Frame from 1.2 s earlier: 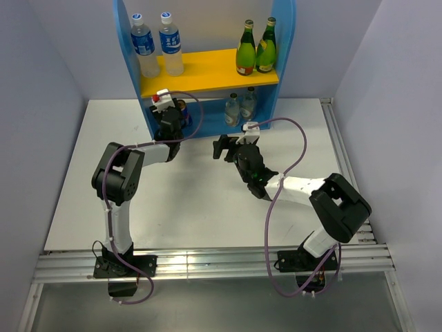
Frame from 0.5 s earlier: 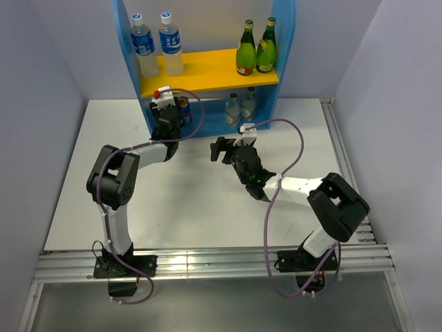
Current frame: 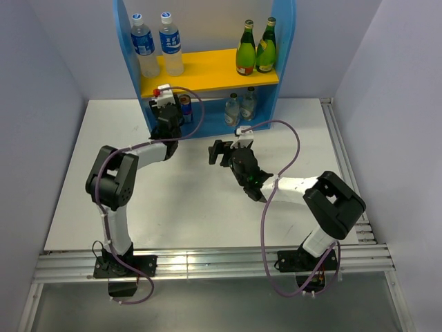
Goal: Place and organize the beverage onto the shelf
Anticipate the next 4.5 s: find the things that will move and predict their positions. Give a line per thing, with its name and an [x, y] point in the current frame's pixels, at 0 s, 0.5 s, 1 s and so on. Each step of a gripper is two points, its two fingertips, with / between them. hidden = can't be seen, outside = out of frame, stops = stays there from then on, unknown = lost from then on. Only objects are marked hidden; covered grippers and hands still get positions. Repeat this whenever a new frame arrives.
robot's left gripper: [160, 105]/[173, 102] [162, 103]/[174, 100] [162, 116]/[174, 113] [164, 111]/[177, 107] [159, 112]/[178, 105] [162, 107]/[174, 102] [157, 113]/[176, 106] [160, 119]/[181, 113] [174, 132]/[198, 130] [131, 130]/[160, 123]
robot's right gripper: [209, 148]/[230, 146] [209, 148]/[230, 147] [209, 149]/[230, 147] [209, 148]/[230, 147] [209, 149]/[230, 147] [210, 150]/[231, 149] [209, 150]/[231, 149] [210, 151]/[232, 150] [214, 147]/[239, 145] [276, 136]/[302, 138]

